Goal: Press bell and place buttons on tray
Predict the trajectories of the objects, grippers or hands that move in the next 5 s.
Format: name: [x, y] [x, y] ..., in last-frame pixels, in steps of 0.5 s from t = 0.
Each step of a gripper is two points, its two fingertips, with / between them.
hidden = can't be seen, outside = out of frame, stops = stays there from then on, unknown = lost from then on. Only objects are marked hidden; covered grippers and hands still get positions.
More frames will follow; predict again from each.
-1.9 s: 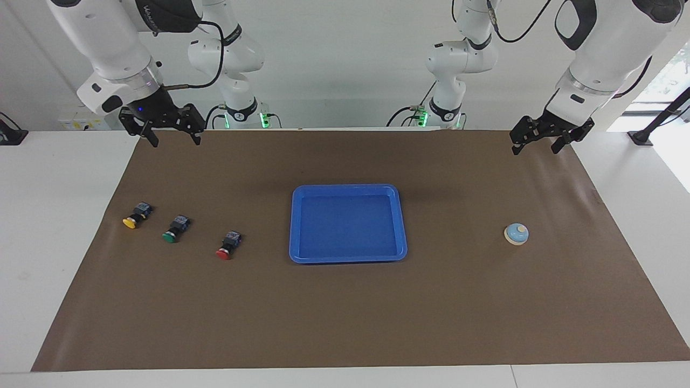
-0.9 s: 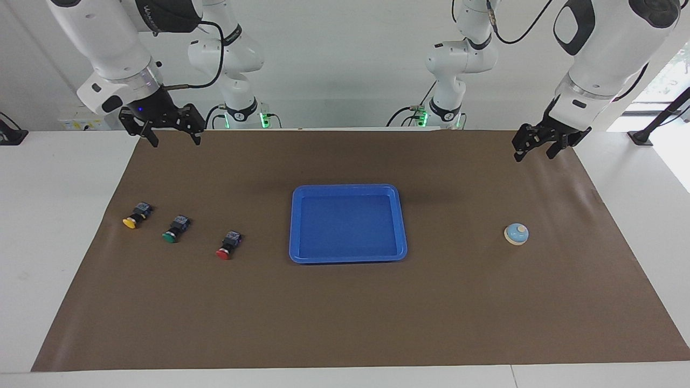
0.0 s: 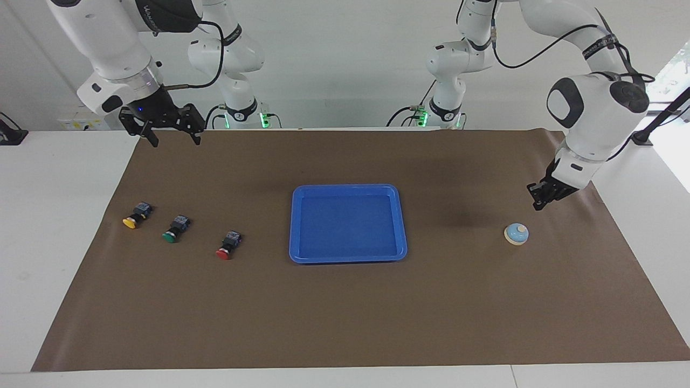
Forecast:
red push button: [229, 245] [229, 245] [229, 245] [229, 245] [229, 245] [229, 245] [229, 245] [229, 245] [229, 245] [249, 234] [289, 223]
robot's left gripper: [540, 212]/[540, 212] [533, 219]/[533, 219] [523, 225]/[523, 225] [524, 222]/[524, 222] [532, 189]/[545, 189] [518, 151]/[552, 149] [511, 152]/[545, 151] stops
robot's right gripper: [157, 144]/[196, 141] [157, 144]/[195, 141] [157, 144]/[195, 141] [157, 144]/[195, 141] [157, 144]/[196, 142] [186, 169]/[221, 169] [210, 219]/[239, 225] [215, 239]/[243, 245] [223, 244]/[236, 248] [229, 240]/[242, 243] [295, 213]/[309, 215]

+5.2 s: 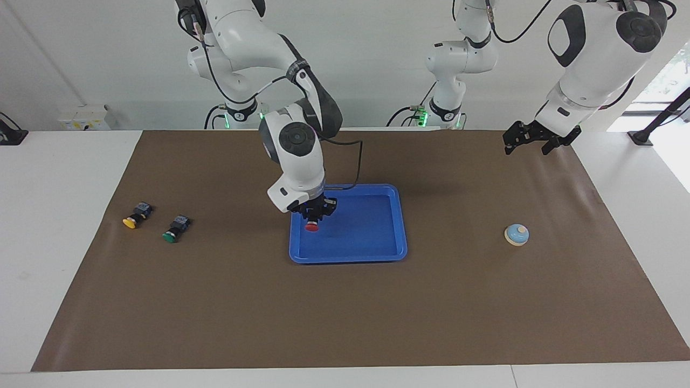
green push button: [176, 228] [176, 228] [176, 228] [176, 228] [176, 228] [176, 228] [179, 228] [209, 222] [280, 211] [343, 211] [345, 219]
robot's right gripper: [309, 217]/[322, 218] [310, 222]/[323, 223] [285, 208]/[314, 215] [191, 212]/[223, 220] [152, 224]/[179, 232] [165, 225]/[189, 233] [176, 228]/[187, 231] [203, 218]/[217, 221] [309, 196]/[323, 197] [339, 212]/[351, 212] [338, 213]/[353, 214]

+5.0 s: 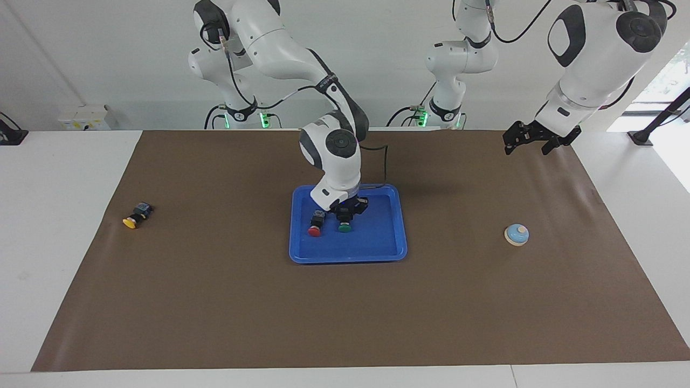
yellow push button: [137, 216] [137, 216] [137, 216] [137, 216] [137, 216] [137, 216] [141, 215] [205, 208] [285, 200] [355, 196] [369, 210]
robot's right gripper: [338, 213]/[353, 214] [301, 205]/[330, 211] [181, 209]/[214, 216] [118, 214]/[148, 220] [121, 211]/[147, 220] [128, 215]/[150, 223] [140, 219]/[150, 223] [183, 210]/[196, 213] [305, 187]/[318, 188] [358, 201]/[370, 201] [362, 209]/[374, 209]

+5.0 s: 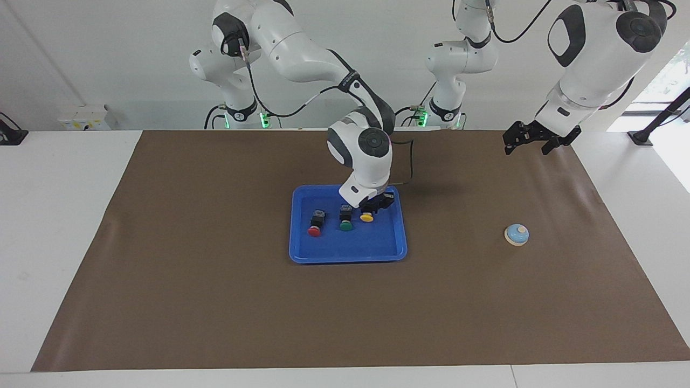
robot's left gripper: [510, 151]/[544, 150] [510, 151]/[544, 150] [510, 151]/[544, 150] [527, 158]/[543, 158] [529, 177]/[529, 177] [534, 210]/[535, 210] [525, 216]/[526, 216] [524, 226]/[525, 226] [525, 224]/[525, 224] [532, 199]/[532, 199] [537, 165]/[537, 165]
robot's right gripper: [362, 209]/[374, 209] [356, 201]/[383, 204] [307, 192]/[339, 199] [210, 188]/[246, 190] [157, 171]/[195, 169] [145, 144]/[185, 142] stops

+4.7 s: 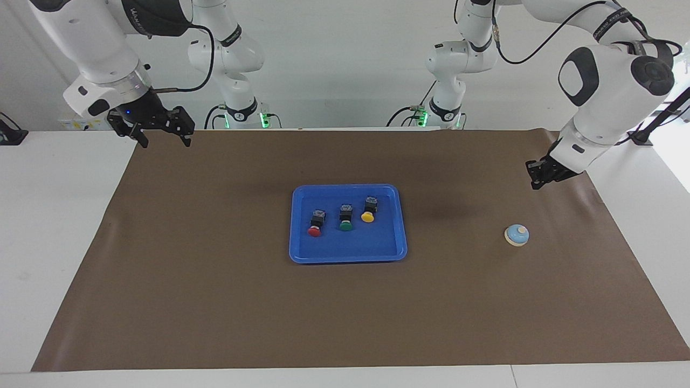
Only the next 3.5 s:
robot's left gripper: [537, 186]/[537, 186] [532, 158]/[537, 158] [519, 151]/[552, 150] [516, 141]/[550, 141] [517, 140]/[552, 140] [516, 141]/[551, 140] [515, 143]/[550, 142] [518, 149]/[554, 149]

